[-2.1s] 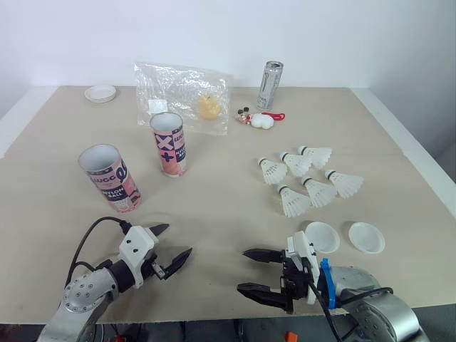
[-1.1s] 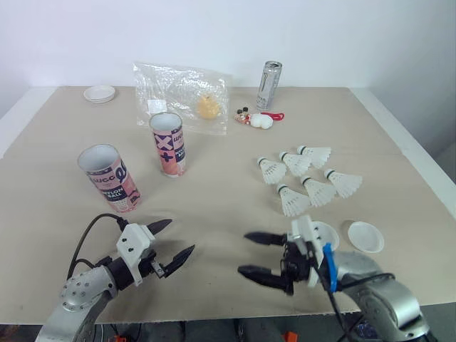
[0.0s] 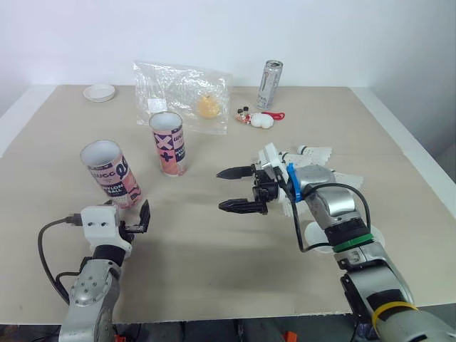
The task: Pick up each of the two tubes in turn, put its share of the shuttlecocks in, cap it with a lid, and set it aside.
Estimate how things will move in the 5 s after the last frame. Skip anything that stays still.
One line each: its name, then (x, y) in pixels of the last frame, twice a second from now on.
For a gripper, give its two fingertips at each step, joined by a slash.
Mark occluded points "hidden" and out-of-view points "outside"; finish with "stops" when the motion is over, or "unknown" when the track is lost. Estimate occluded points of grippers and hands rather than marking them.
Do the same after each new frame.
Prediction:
pink patterned tube: (113, 175) (113, 172) (117, 170) (137, 178) (160, 189) (195, 200) (215, 203) (224, 204) (223, 204) (222, 204) (220, 201)
white shuttlecock: (293, 201) (293, 201) (293, 201) (295, 202) (299, 203) (298, 201) (301, 203) (301, 203) (297, 201) (285, 188) (278, 154)
left gripper: (111, 200)/(147, 199) (102, 197)/(139, 194) (110, 188)/(145, 186) (130, 190)/(158, 197) (152, 196)/(172, 212) (186, 205)/(194, 229) (201, 209)/(205, 234) (207, 209)/(211, 233) stops
right gripper: (216, 175)/(218, 206) (216, 177)/(218, 207) (216, 176)/(219, 206) (235, 174)/(233, 204) (258, 172)/(251, 202) (287, 184)/(269, 207) (307, 207)/(279, 218) (300, 206)/(273, 211) (292, 203)/(269, 203) (286, 196)/(278, 196) (282, 167)/(277, 170)

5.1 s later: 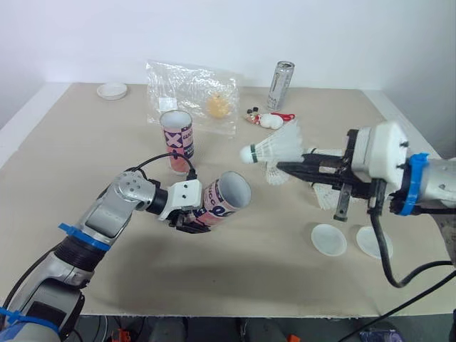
white shuttlecock: (276, 147) (258, 173) (233, 187) (231, 187) (231, 187) (232, 189) (233, 188) (232, 187) (232, 186) hidden hidden
white shuttlecock: (276, 172) (276, 172) (276, 172) (274, 170) (274, 170) (273, 167) (272, 154) (262, 155) (248, 167) (234, 183) (233, 183)
right gripper: (281, 162)/(276, 165) (273, 179)/(263, 187) (247, 163)/(250, 202) (279, 172)/(256, 183) (276, 171)/(251, 177) (265, 166)/(253, 167) (267, 155)/(260, 155) (262, 161)/(256, 165) (252, 162)/(251, 183) (256, 155)/(256, 196) (323, 180)/(296, 193)

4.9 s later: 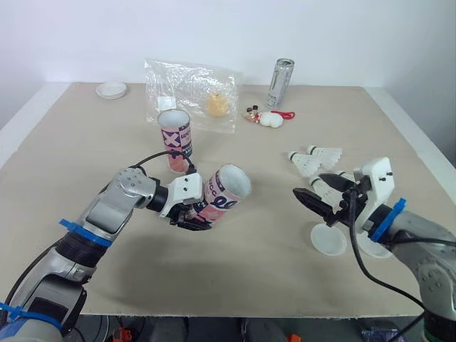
pink patterned tube: (220, 194) (224, 196) (227, 197) (228, 198) (228, 198) (228, 196) (230, 194) (230, 194) (230, 194) (230, 195) (234, 194)
white shuttlecock: (328, 192) (328, 192) (328, 192) (326, 191) (324, 176) (307, 159) (267, 168) (246, 179) (243, 182) (243, 183) (247, 182)
left gripper: (207, 204)/(212, 228) (210, 204)/(214, 229) (213, 205)/(217, 230) (214, 206)/(218, 230) (213, 206)/(218, 230) (214, 205)/(218, 229) (216, 203)/(221, 228) stops
right gripper: (318, 175)/(293, 190) (339, 197)/(309, 206) (333, 197)/(305, 200) (323, 192)/(303, 193) (315, 178)/(308, 179) (304, 165)/(299, 169) (269, 175)/(264, 182) (268, 137)/(267, 175) (280, 138)/(278, 169) (292, 151)/(289, 163) (250, 180)/(252, 185)

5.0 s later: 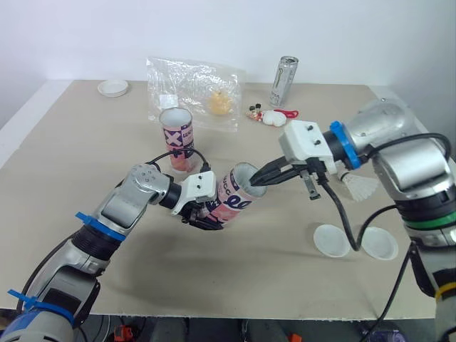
pink patterned tube: (234, 194) (234, 193) (234, 194) (236, 192) (241, 179) (241, 189) (240, 202) stops
white shuttlecock: (247, 182) hidden hidden (246, 181) (245, 163) (243, 174) (242, 189) (242, 189) (242, 189) (244, 189) hidden
white round lid: (329, 240) (329, 240) (329, 240) (329, 240) (329, 240) (330, 238) (330, 237) (327, 237) (307, 209) (275, 171) (247, 181)
left gripper: (219, 204)/(224, 228) (219, 203)/(223, 227) (219, 204)/(224, 228) (224, 202)/(229, 226) (238, 190)/(247, 213) (242, 198)/(251, 220) (244, 207)/(252, 229) stops
right gripper: (250, 180)/(252, 185) (231, 194)/(234, 199) (236, 190)/(238, 194) (252, 169)/(252, 176) (309, 188)/(303, 204) (326, 201)/(317, 223) (331, 213)/(323, 235) (325, 221)/(323, 229) (303, 189)/(301, 195) (267, 148)/(266, 154) (237, 161)/(238, 167)

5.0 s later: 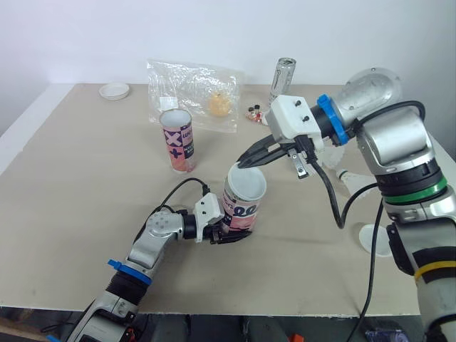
white round lid: (247, 181) (247, 181) (247, 182) (247, 182) (246, 182) (243, 183) (243, 185) (244, 185) (241, 188) (242, 188) (239, 190)
left gripper: (244, 210)/(253, 232) (244, 210)/(253, 232) (244, 210)/(253, 232) (244, 210)/(253, 232) (244, 210)/(252, 232) (243, 210)/(251, 232) (243, 210)/(250, 232) (243, 209)/(251, 233) (238, 205)/(248, 238) (228, 204)/(236, 237) (214, 212)/(221, 247)
right gripper: (237, 161)/(238, 167) (237, 154)/(244, 176) (236, 146)/(250, 185) (235, 161)/(241, 181) (233, 174)/(234, 179) (231, 179)/(231, 184) (233, 179)/(233, 184) (243, 174)/(241, 182) (287, 176)/(280, 200) (269, 203)/(267, 234) (250, 211)/(249, 244)

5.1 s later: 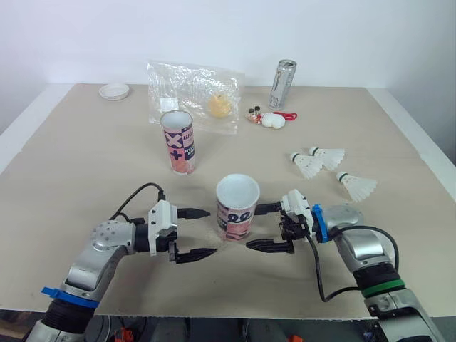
pink patterned tube: (237, 208) (232, 212) (232, 212) (229, 213) (230, 215) (296, 184) (408, 157) (432, 186) (429, 188) stops
white round lid: (238, 191) (233, 194) (233, 194) (230, 198) (230, 201) (308, 166) (434, 133) (455, 164) (455, 168) stops
left gripper: (211, 214)/(218, 249) (209, 213)/(217, 249) (207, 215)/(214, 251) (207, 213)/(215, 249) (209, 211)/(217, 247) (214, 211)/(221, 248) (223, 212)/(230, 250) (227, 210)/(234, 247) (230, 207)/(238, 244) (233, 203)/(241, 240) (236, 198)/(244, 235)
right gripper: (247, 211)/(245, 244) (240, 212)/(236, 246) (234, 212)/(227, 246) (224, 216)/(216, 248) (221, 221)/(214, 248) (276, 193)/(263, 211) (380, 166)/(355, 172) (415, 192)/(389, 196) (415, 197)/(387, 202) (419, 208)/(389, 210) (427, 222)/(393, 220)

